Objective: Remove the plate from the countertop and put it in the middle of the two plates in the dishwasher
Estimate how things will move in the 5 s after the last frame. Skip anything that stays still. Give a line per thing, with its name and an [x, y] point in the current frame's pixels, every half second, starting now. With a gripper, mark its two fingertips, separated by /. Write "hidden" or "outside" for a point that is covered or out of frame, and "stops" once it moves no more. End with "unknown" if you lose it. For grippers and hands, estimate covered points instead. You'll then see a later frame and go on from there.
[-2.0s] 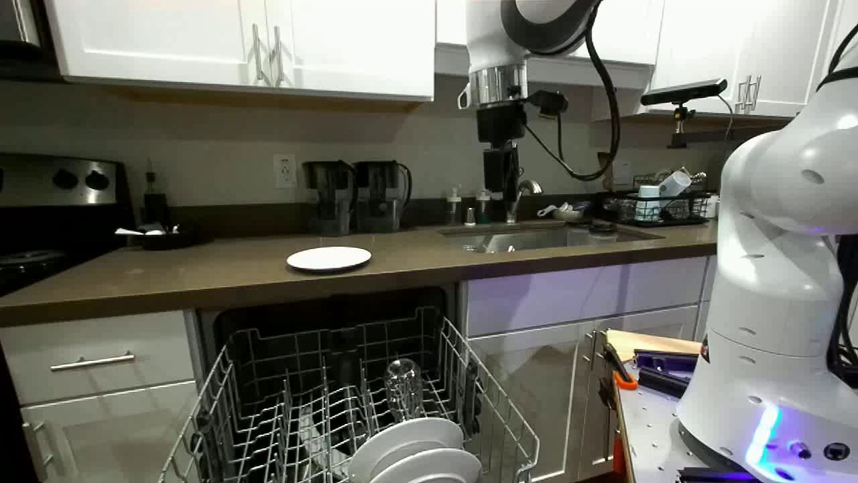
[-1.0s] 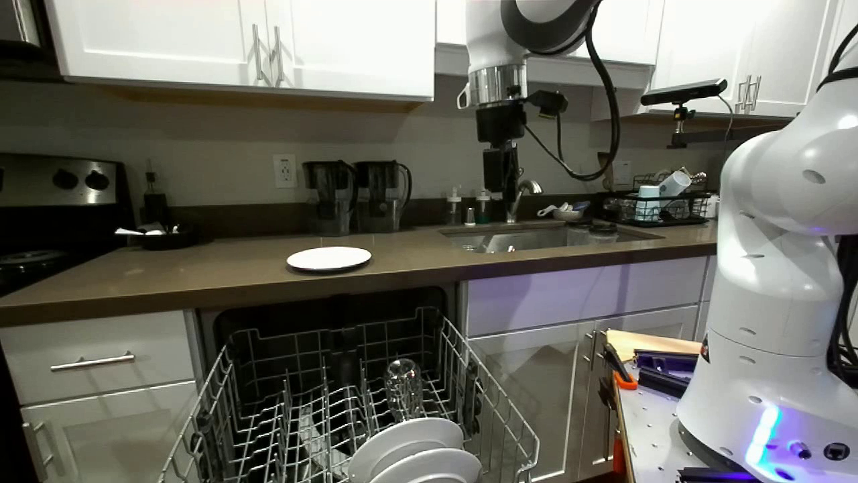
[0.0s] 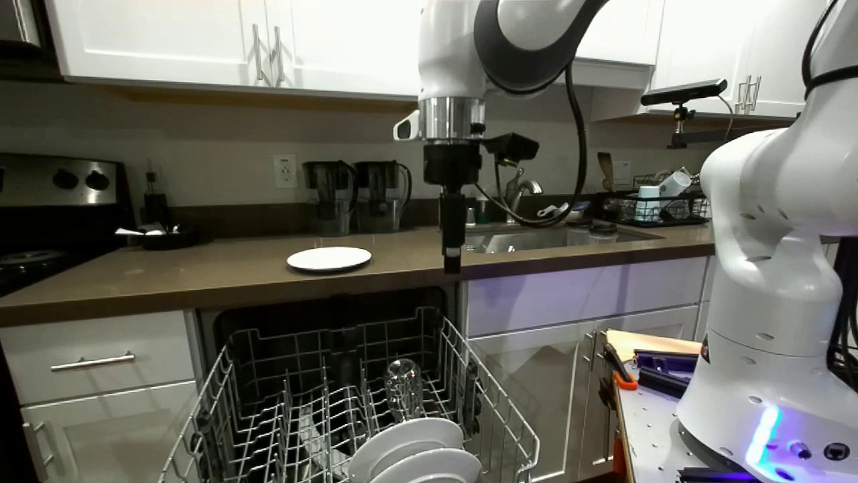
gripper: [449, 256]/[452, 273] [409, 258]/[418, 284] [364, 223]/[372, 256] [336, 229]/[340, 267] [337, 248]/[337, 284] [344, 256]/[340, 291] [339, 240]/[332, 275] [325, 242]/[318, 276] [319, 249]/[311, 282] [326, 250]/[321, 283] [334, 259]/[329, 286]

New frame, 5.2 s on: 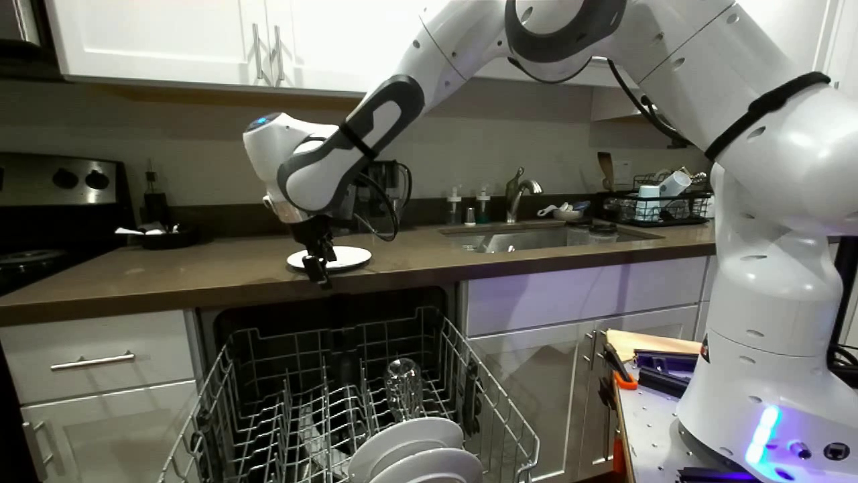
gripper: [333, 262]/[328, 287] [327, 268]/[320, 291] [329, 266]/[322, 289] [330, 267]/[323, 290] [330, 268]/[324, 291] [326, 270]/[320, 293] [324, 271]/[317, 294] [322, 272]/[316, 296] [322, 273]/[316, 296] [323, 270]/[317, 293] [316, 255]/[310, 281]

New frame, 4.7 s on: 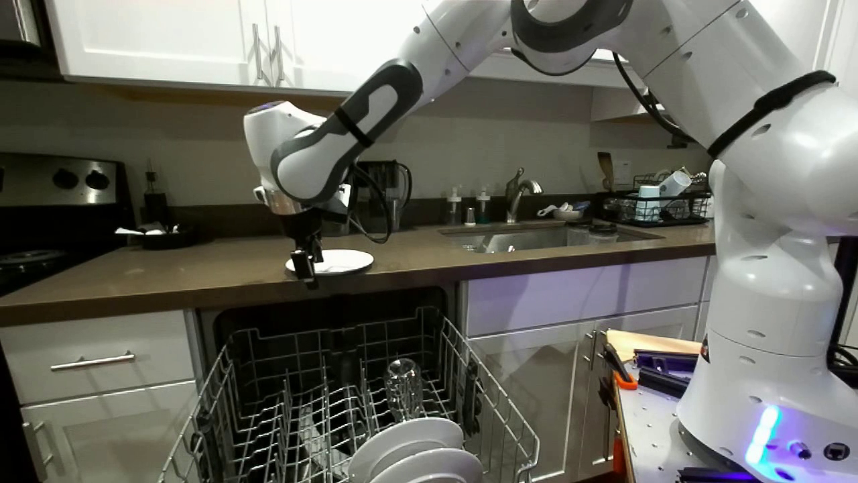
gripper: [320, 263]/[314, 287] [317, 252]/[310, 281] [326, 254]/[320, 284] [332, 255]/[327, 285] [331, 253]/[326, 282] [329, 249]/[324, 281] [327, 256]/[325, 277] [327, 255]/[324, 282] [325, 269]/[324, 279] [324, 269]/[323, 276] [322, 265]/[321, 270]

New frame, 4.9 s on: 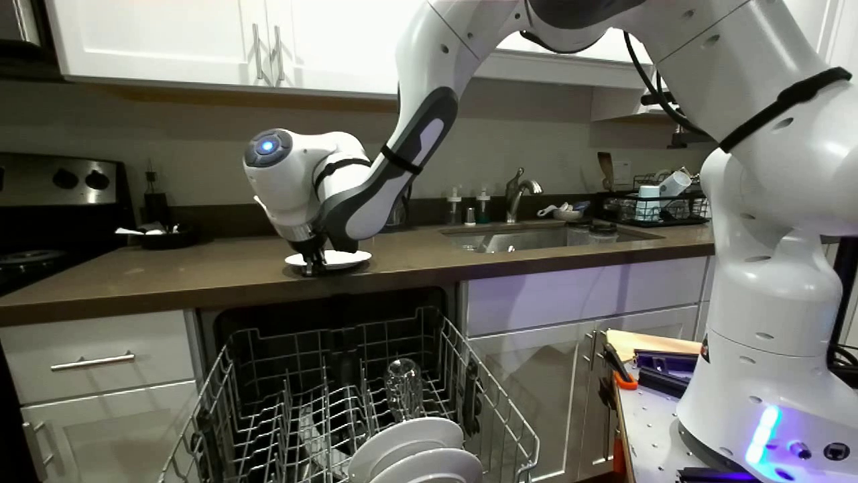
white plate: [327, 259] [327, 253] [332, 248] [340, 242] [350, 236] [359, 240] [367, 244] [377, 253] [383, 264] [386, 274] [388, 281]
gripper: [322, 265]/[321, 271] [318, 255]/[318, 258] [322, 248]/[321, 250] [330, 242]/[329, 245] [340, 238]/[340, 241] [359, 237]/[359, 240] [363, 240]/[363, 243] [375, 244]/[375, 247] [382, 247]/[382, 250] [385, 257]/[386, 259] [387, 261]/[388, 263]

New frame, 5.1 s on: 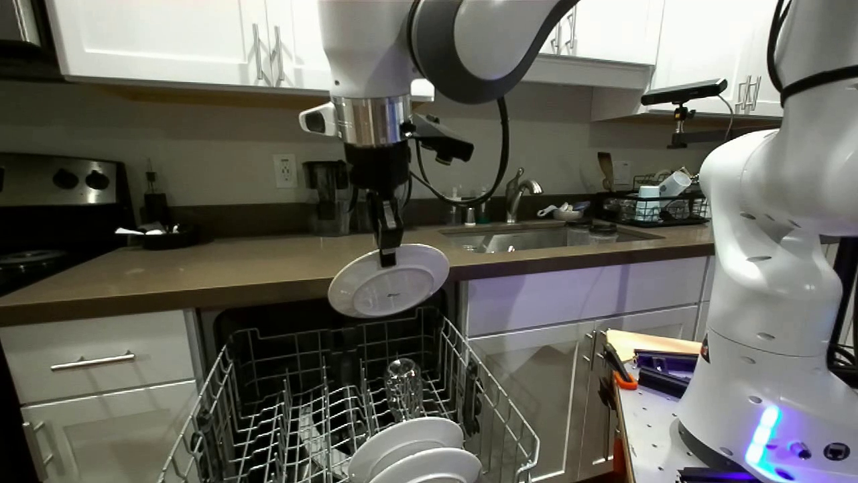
white plate: [389, 282] [391, 291] [402, 311] [416, 335] [425, 343] [425, 348] [423, 367] [421, 386] [420, 404] [425, 425] [414, 445]
gripper: [387, 261]/[388, 263] [389, 270]/[390, 272] [394, 289]/[395, 291] [411, 309]/[412, 311] [419, 315]/[420, 317] [420, 319]/[421, 321] [421, 335]/[421, 336] [417, 355]/[418, 357] [414, 376]/[414, 378] [417, 398]/[418, 399] [407, 418]/[407, 420]

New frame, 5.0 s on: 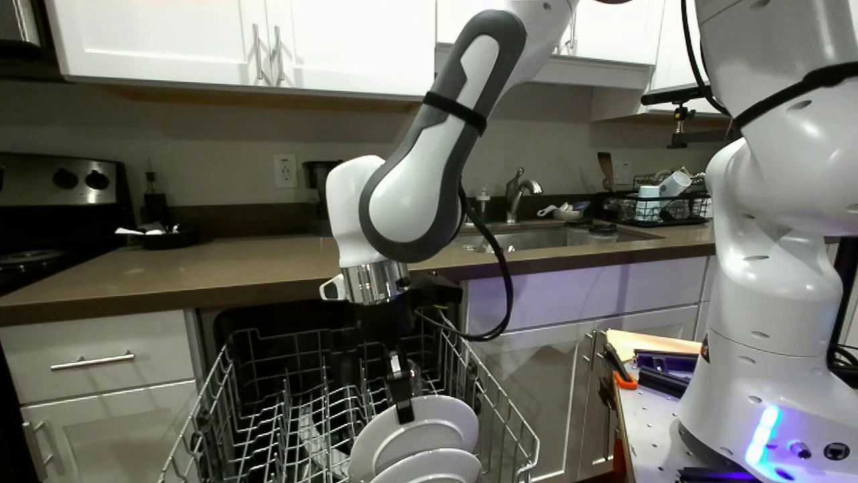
white plate: [414, 445] [410, 452] [415, 458] [420, 464] [423, 465] [423, 466] [418, 465] [418, 465] [416, 469] stops
gripper: [407, 418]/[407, 420] [402, 426]/[402, 428] [397, 434]/[398, 436] [414, 440]/[415, 442] [418, 442]/[418, 444] [417, 442]/[417, 444] [415, 442]/[416, 444] [413, 443]/[414, 445] [411, 446]/[412, 448] [404, 450]/[405, 453] [400, 440]/[404, 463]

